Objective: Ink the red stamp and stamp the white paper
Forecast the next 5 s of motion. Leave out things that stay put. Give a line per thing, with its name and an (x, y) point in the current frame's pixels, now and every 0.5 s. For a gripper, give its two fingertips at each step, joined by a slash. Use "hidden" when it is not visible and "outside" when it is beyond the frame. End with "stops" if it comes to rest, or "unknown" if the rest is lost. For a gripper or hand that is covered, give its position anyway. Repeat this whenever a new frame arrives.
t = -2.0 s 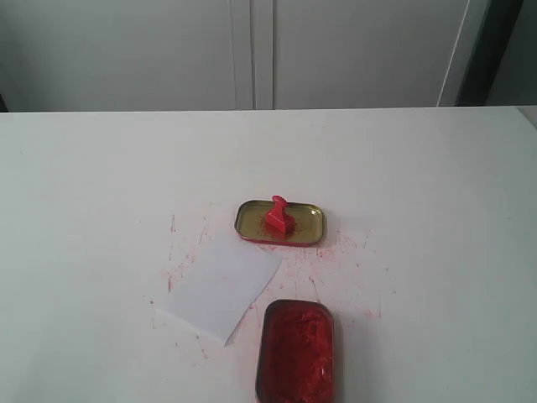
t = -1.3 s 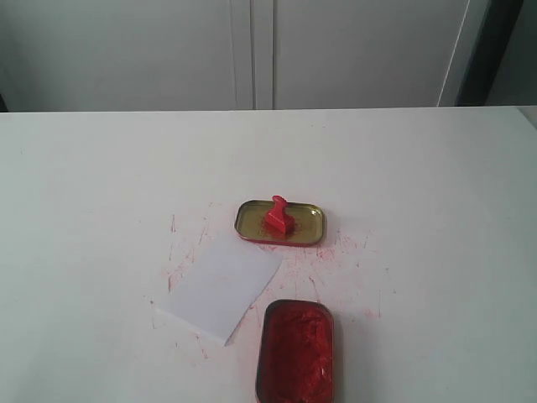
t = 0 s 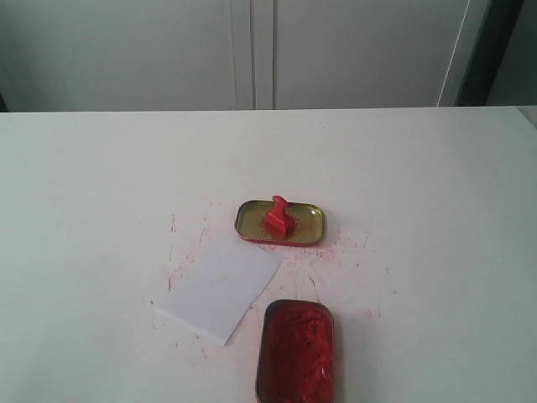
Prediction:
robot's right gripper: outside outside outside outside outside outside (519, 189)/(519, 189) (447, 178)/(447, 178) (375, 167)/(375, 167) (334, 170)/(334, 170) (310, 183)/(310, 183)

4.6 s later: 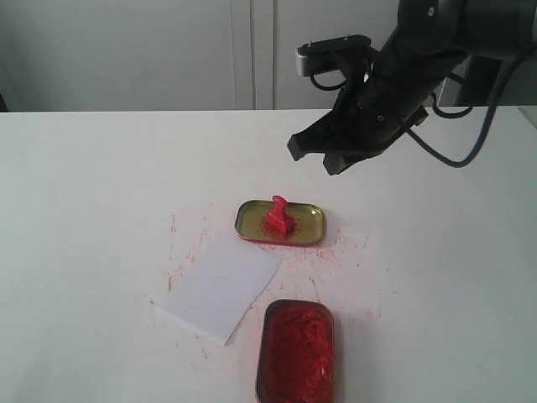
red stamp: (279, 217) (279, 217) (279, 217) (279, 217) (279, 217) (279, 218) (295, 221) (311, 223) (308, 271) (298, 321) (298, 326)
robot's right gripper: (328, 172)/(328, 172) (302, 184)/(302, 184) (276, 195)/(284, 191) (267, 202)/(286, 192) (268, 215)/(287, 205) (272, 219)/(285, 212) (275, 216)/(282, 213) (297, 203)/(305, 200) (299, 279)/(308, 274) (287, 327)/(297, 322) (291, 321)/(301, 317)

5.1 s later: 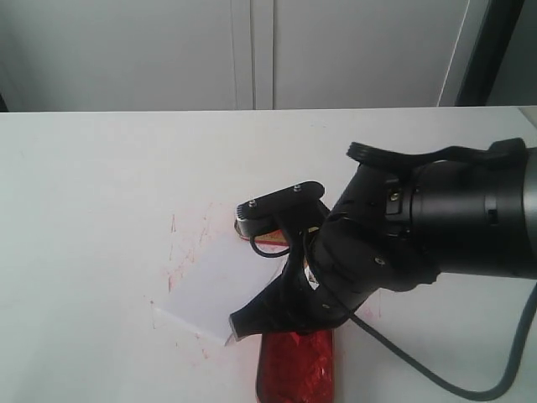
red stamp: (299, 325) hidden hidden (304, 322) (309, 321) (309, 328) (302, 332) (292, 323) (273, 286) (252, 257) (233, 255)
red ink pad tin: (295, 354) (295, 354) (296, 355) (299, 351) (305, 348) (306, 352) (300, 355) (292, 351) stops
robot's right gripper: (292, 318)/(303, 314) (294, 346)/(304, 342) (290, 345)/(300, 341) (289, 324)/(299, 321) (298, 319)/(308, 317) (301, 332)/(311, 330) (296, 331)/(306, 329) (286, 320)/(296, 319) (273, 287)/(283, 286) (250, 247)/(260, 246) (222, 248)/(233, 245)

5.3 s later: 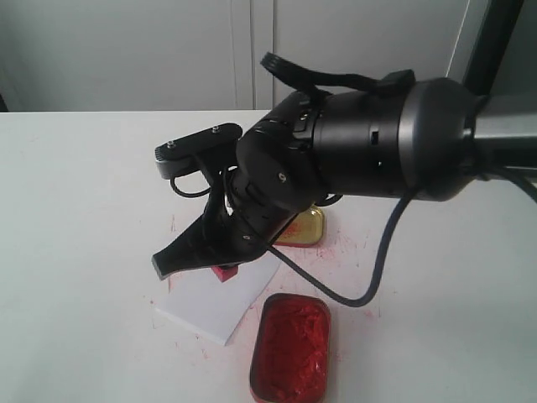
red stamp: (226, 262) (226, 264) (219, 264) (217, 255) (220, 256) (226, 266) (229, 279) (228, 273) (215, 267) (191, 273) (162, 263)
robot's right gripper: (217, 259)/(226, 254) (217, 265)/(226, 260) (209, 260)/(219, 255) (207, 253)/(216, 248) (210, 255)/(218, 249) (216, 265)/(224, 260) (225, 287)/(232, 281) (218, 269)/(226, 264) (214, 258)/(223, 254) (187, 272)/(197, 270) (153, 260)/(163, 260)

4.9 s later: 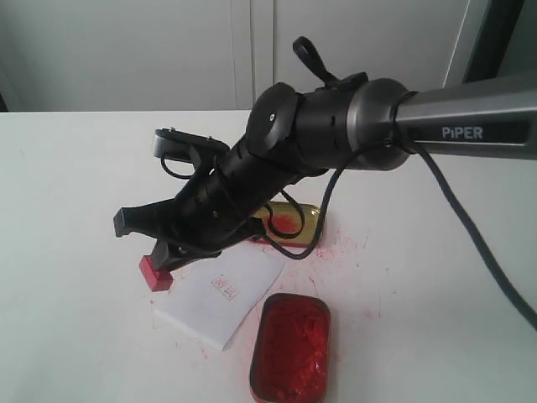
red stamp: (161, 269) (164, 243) (147, 222) (141, 236) (162, 251) (169, 255) (173, 254) (181, 254) stops
robot's right gripper: (153, 264)/(163, 264) (155, 240)/(165, 241) (139, 215)/(148, 218) (133, 230)/(141, 234) (152, 246)/(159, 249) (157, 249)/(166, 253) (154, 240)/(180, 253) (164, 209)/(190, 222) (150, 207)/(159, 209) (152, 213)/(152, 213) (214, 232)/(214, 232)

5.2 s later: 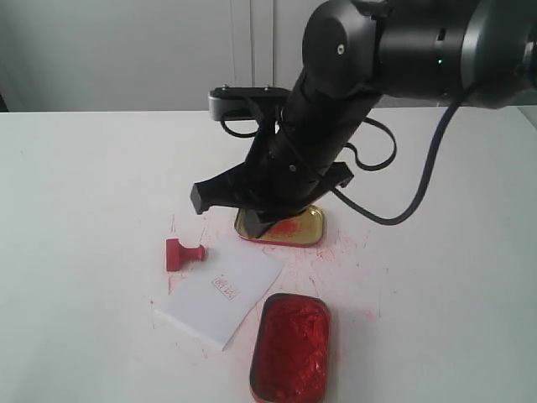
robot's right gripper: (248, 233)/(249, 233) (308, 220)/(308, 220) (393, 222)/(393, 222) (468, 224)/(468, 224) (513, 236)/(513, 236) outside outside outside outside outside outside

